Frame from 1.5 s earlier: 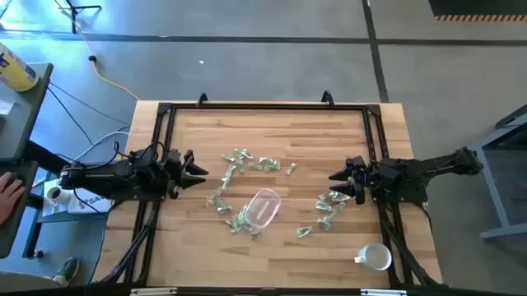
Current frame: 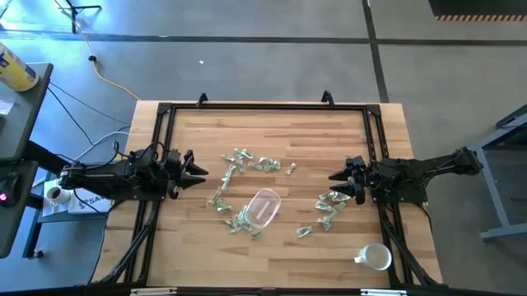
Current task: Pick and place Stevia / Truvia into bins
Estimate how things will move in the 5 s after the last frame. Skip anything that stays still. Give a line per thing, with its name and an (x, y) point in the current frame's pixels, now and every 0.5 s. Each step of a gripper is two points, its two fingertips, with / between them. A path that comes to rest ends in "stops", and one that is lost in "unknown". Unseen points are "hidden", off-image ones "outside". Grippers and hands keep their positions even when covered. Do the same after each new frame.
robot's left gripper: (209, 174)/(206, 181) (208, 157)/(207, 160) (196, 134)/(196, 132) (200, 135)/(197, 131) (216, 159)/(216, 158) (219, 167)/(220, 168) (218, 166)/(220, 166) (217, 167)/(219, 168) (217, 167)/(219, 168) (217, 167)/(219, 168) (216, 171)/(218, 172)
robot's right gripper: (330, 188)/(328, 179) (330, 188)/(328, 179) (330, 188)/(328, 179) (330, 162)/(331, 158) (343, 138)/(339, 138) (304, 166)/(314, 161) (296, 175)/(296, 163) (293, 175)/(290, 164) (294, 168)/(294, 167) (269, 185)/(269, 185) (267, 208)/(268, 205)

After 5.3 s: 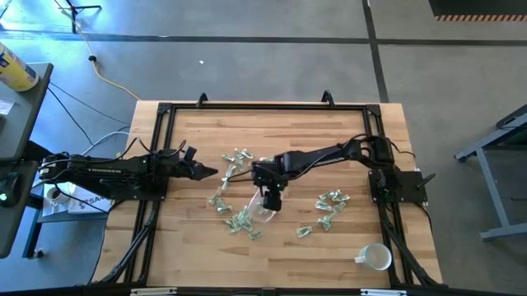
clear plastic container: (264, 204) (269, 197) (272, 192) stops
green sweetener packet: (304, 231) (304, 231) (304, 231) hidden hidden hidden hidden hidden (274, 188) (274, 188) hidden
robot's right gripper: (268, 199)/(269, 191) (274, 190)/(274, 183) (308, 211)/(307, 201) (307, 233)/(307, 222) (306, 235)/(307, 226) (298, 212)/(298, 211) (273, 187)/(274, 186) (300, 193)/(305, 183) (328, 202)/(330, 190) (329, 200)/(330, 189) (329, 199)/(330, 195)

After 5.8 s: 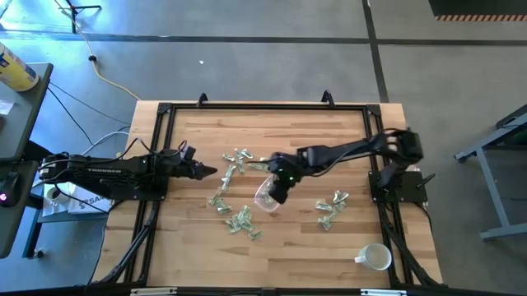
green sweetener packet: (229, 158) (229, 158) (229, 158) (229, 158) (229, 158) (229, 158) hidden hidden (273, 190) stops
robot's left gripper: (215, 170)/(218, 171) (218, 159)/(220, 162) (222, 147)/(224, 154) (229, 152)/(229, 159) (230, 155)/(230, 162) (232, 152)/(232, 152) (246, 172)/(246, 173) (270, 186)/(270, 188) (266, 180)/(268, 188) (237, 178)/(239, 184) (220, 178)/(222, 184)
robot's right gripper: (274, 191)/(275, 190) (283, 185)/(289, 172) (311, 191)/(318, 178) (329, 207)/(339, 197) (330, 202)/(339, 192) (326, 191)/(334, 185) (327, 189)/(333, 186) (345, 200)/(349, 194) (350, 197)/(353, 189) (326, 200)/(328, 195) (319, 211)/(322, 199)

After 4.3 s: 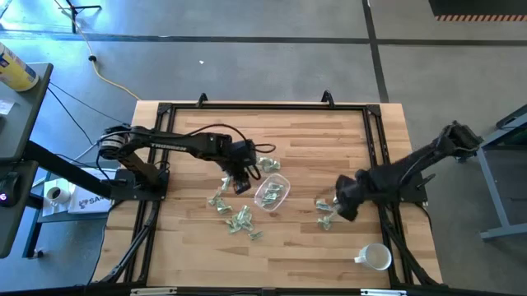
green sweetener packet: (324, 206) (324, 206) hidden hidden hidden hidden (277, 190) stops
robot's left gripper: (245, 175)/(247, 182) (225, 177)/(227, 183) (219, 178)/(221, 184) (220, 174)/(222, 180) (232, 171)/(234, 175) (229, 150)/(233, 154) (235, 143)/(236, 149) (240, 147)/(239, 153) (241, 148)/(240, 156) (234, 154)/(234, 155) (258, 174)/(258, 174)
robot's right gripper: (345, 204)/(348, 198) (320, 206)/(324, 196) (319, 210)/(323, 198) (322, 206)/(322, 205) (300, 197)/(300, 197) (276, 188)/(277, 186) (280, 174)/(286, 161) (290, 169)/(299, 158) (292, 170)/(301, 159) (308, 174)/(318, 162) (333, 175)/(345, 164)

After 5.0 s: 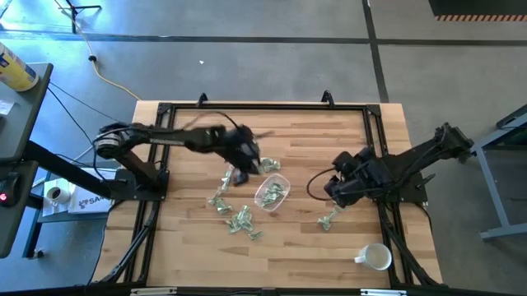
robot's left gripper: (258, 174)/(258, 174) (276, 188)/(276, 193) (263, 178)/(264, 188) (247, 182)/(247, 188) (241, 181)/(241, 187) (239, 178)/(239, 184) (233, 178)/(234, 184) stops
robot's right gripper: (333, 175)/(345, 164) (344, 217)/(351, 202) (330, 237)/(331, 221) (320, 233)/(323, 220) (317, 232)/(319, 220) (320, 236)/(322, 228) (320, 231)/(320, 231) (316, 230)/(316, 228) (319, 232)/(319, 225) (320, 243)/(319, 230) (321, 238)/(321, 237)

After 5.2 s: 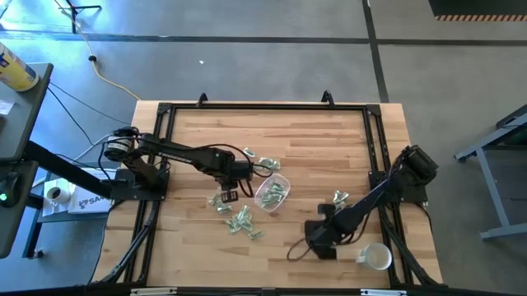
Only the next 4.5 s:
green sweetener packet: (342, 197) (342, 197) (342, 197) (342, 197) (342, 197) (342, 197) hidden hidden hidden (273, 190)
robot's left gripper: (232, 177)/(233, 183) (219, 175)/(221, 180) (221, 177)/(223, 181) (223, 173)/(226, 177) (229, 171)/(231, 175) (232, 170)/(234, 173) (233, 169)/(235, 173) (233, 168)/(235, 171) (232, 166)/(235, 169) (240, 163)/(242, 167)
robot's right gripper: (320, 232)/(320, 232) (289, 193)/(289, 193) (273, 187)/(274, 183) (314, 195)/(317, 183) (331, 196)/(341, 189) (332, 199)/(340, 193) (327, 197)/(328, 197) (286, 182)/(286, 182) (276, 180)/(281, 172) (318, 194)/(325, 183)

